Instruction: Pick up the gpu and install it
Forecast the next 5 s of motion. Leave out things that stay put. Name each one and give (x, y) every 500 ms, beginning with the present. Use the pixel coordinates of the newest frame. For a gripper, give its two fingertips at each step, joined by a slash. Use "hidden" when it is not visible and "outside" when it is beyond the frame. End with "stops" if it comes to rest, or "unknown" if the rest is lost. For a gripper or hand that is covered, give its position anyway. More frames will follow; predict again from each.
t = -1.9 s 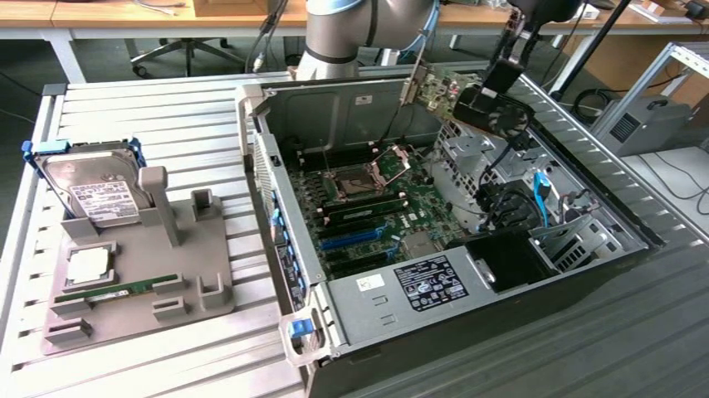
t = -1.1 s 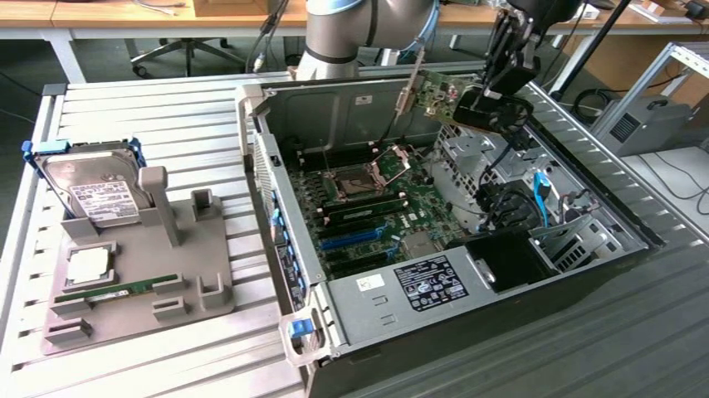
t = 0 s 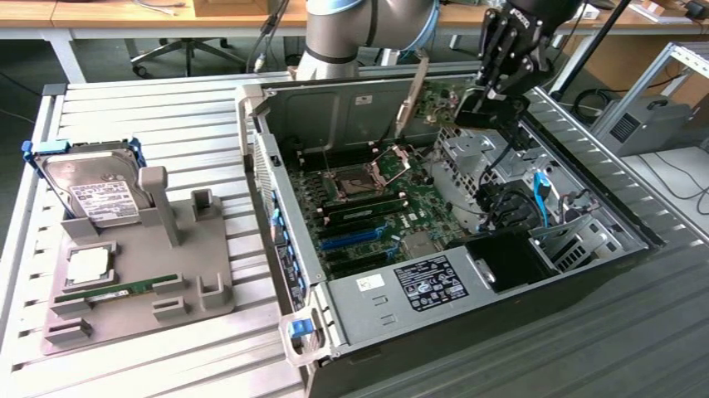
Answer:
green graphics card: (463, 104) (463, 106) (463, 107) (462, 108) (462, 109) (461, 109) (461, 109) (460, 109) (456, 110) (448, 111) (439, 111)
gripper: (482, 93)/(486, 102) (481, 94)/(487, 103) (480, 95)/(487, 103) (480, 95)/(487, 103) (480, 95)/(487, 104) (479, 95)/(487, 104) (477, 95)/(484, 104) (477, 95)/(484, 104) (474, 96)/(481, 104) (464, 97)/(471, 106) (457, 98)/(464, 107)

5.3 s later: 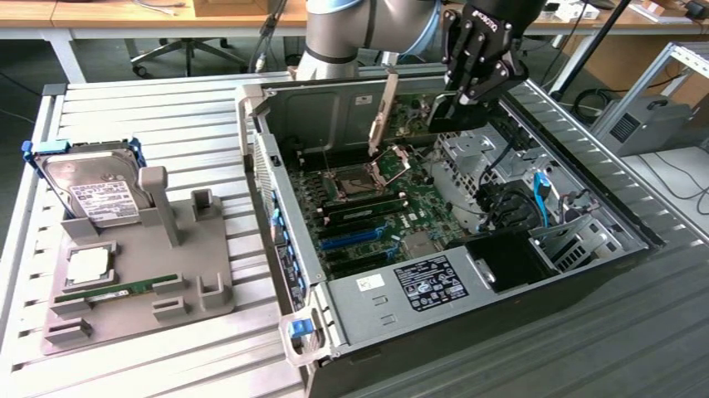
green graphics card: (434, 112) (430, 112) (426, 113) (422, 113) (418, 114) (416, 114) (413, 114) stops
gripper: (450, 98)/(456, 107) (443, 99)/(449, 108) (436, 100)/(442, 109) (436, 100)/(442, 109) (434, 100)/(440, 110) (432, 100)/(438, 110) (432, 100)/(438, 110) (427, 101)/(433, 110) stops

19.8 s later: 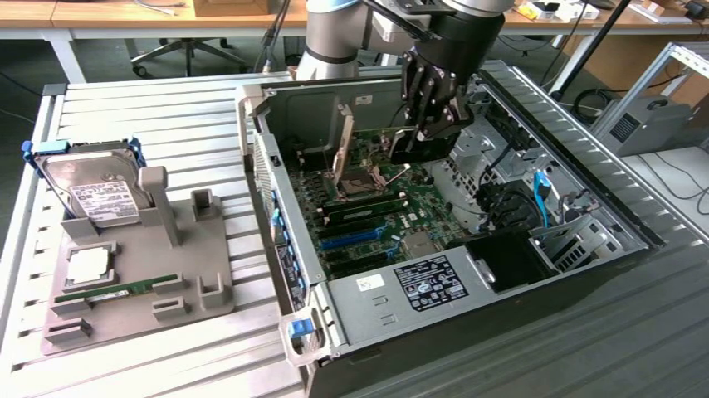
green graphics card: (397, 149) (397, 149) (396, 149) (395, 149) (394, 153) (393, 158) (392, 162) (390, 162) (389, 165) (387, 168) (385, 171)
gripper: (411, 133)/(416, 142) (411, 133)/(416, 142) (411, 133)/(416, 142) (411, 133)/(416, 142) (407, 135)/(412, 145) (411, 142)/(416, 152) (407, 146)/(412, 156) (406, 146)/(411, 156) (405, 147)/(410, 157) (403, 150)/(408, 160) (401, 153)/(407, 163)

